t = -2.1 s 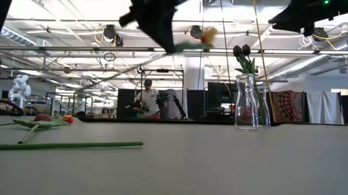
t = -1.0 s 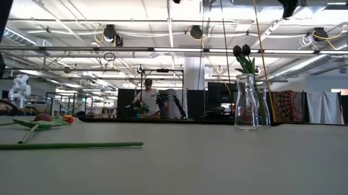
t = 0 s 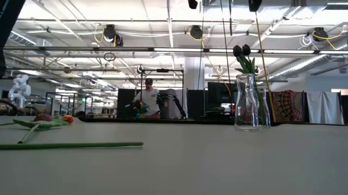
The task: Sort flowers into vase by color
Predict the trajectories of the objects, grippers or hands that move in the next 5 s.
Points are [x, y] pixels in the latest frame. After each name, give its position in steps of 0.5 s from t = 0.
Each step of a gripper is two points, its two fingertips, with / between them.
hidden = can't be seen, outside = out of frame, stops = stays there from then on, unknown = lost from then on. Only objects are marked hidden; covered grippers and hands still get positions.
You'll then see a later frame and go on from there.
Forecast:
orange-yellow tulip: [230, 8] [230, 8] [230, 8] [230, 8] [231, 9] [244, 11] [243, 17] [238, 23] [238, 33] [238, 46] [240, 60]
robot's left gripper: outside outside outside outside outside outside outside outside outside outside [207, 4]/outside
robot's right gripper: outside outside outside outside outside outside outside [232, 2]/[232, 2] [232, 13]/[232, 13] [231, 24]/[231, 24] [233, 26]/[232, 30]

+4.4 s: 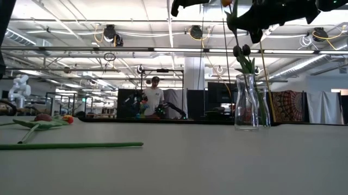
orange-yellow tulip: [238, 43] [239, 57] [241, 70] stops
robot's left gripper: outside [207, 4]/outside [204, 13]/[208, 8] [166, 39]/[171, 36] [112, 47]/[119, 46] [65, 56]/[73, 57] [32, 74]/[41, 74] [31, 90]/[40, 90] [46, 99]/[53, 98] [55, 114]/[62, 114] [45, 115]/[52, 116]
robot's right gripper: [231, 23]/[231, 23] [233, 27]/[232, 30] [235, 21]/[233, 30] [247, 16]/[242, 32] outside/[254, 16] outside/[255, 16] [260, 2]/[253, 20] [258, 4]/[252, 23] stops

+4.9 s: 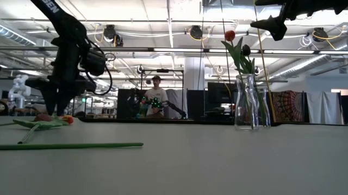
orange-yellow tulip: [41, 121] [41, 122] [41, 122] [42, 122] [43, 122] [53, 109] [87, 83] [133, 43] [171, 6] [199, 13] [220, 17]
robot's left gripper: [49, 116]/[56, 116] [51, 117]/[59, 117] [47, 121]/[54, 123] [48, 123]/[54, 124] [52, 123]/[52, 123] [60, 109]/[60, 109] [95, 80]/[95, 80] [137, 36]/[137, 36] outside outside outside
robot's right gripper: [257, 4]/[252, 24] [256, 5]/[252, 25] [256, 5]/[252, 25] [256, 5]/[252, 25] [256, 5]/[252, 25] [256, 5]/[252, 25] [256, 5]/[252, 25] [257, 7]/[252, 27] [256, 0]/[250, 20] outside/[251, 16] outside

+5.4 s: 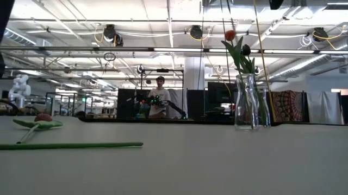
orange-yellow tulip: [230, 14] [238, 21] [233, 23] [234, 23] [237, 21] [240, 19] [240, 19] [240, 19] [248, 19] [260, 19] [259, 22]
robot's left gripper: outside outside outside outside outside outside outside outside outside outside [197, 1]/outside

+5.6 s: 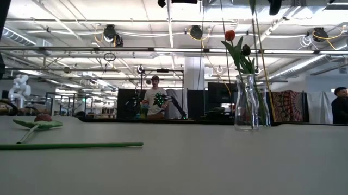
orange-yellow tulip: [254, 26] [249, 28] [243, 30] [238, 33] [240, 36] [243, 40] [238, 50] [233, 63] stops
robot's left gripper: [197, 1]/outside [197, 1]/outside [197, 1]/outside [197, 1]/outside [197, 1]/outside [197, 1]/outside [197, 2]/outside [196, 4]/[200, 1] [174, 18]/[178, 15] [150, 25]/[155, 22] [110, 31]/[116, 29]
robot's right gripper: outside outside outside outside outside/[232, 4] outside/[236, 10] [242, 12]/[239, 28] [248, 25]/[245, 41] [258, 12]/[253, 29] outside/[266, 13] outside/[281, 7]

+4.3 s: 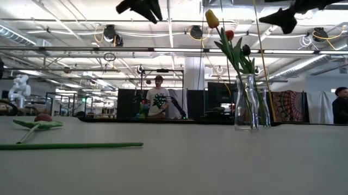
robot's left gripper: [157, 23]/[162, 20] [125, 31]/[130, 29] [100, 27]/[106, 25] [57, 7]/[67, 4] outside outside outside outside outside outside outside
robot's right gripper: [266, 1]/[260, 20] outside/[275, 6] outside/[286, 11] outside/[286, 11] outside/[286, 11] outside/[286, 11] outside/[286, 11] outside/[286, 11] outside/[285, 13] stops

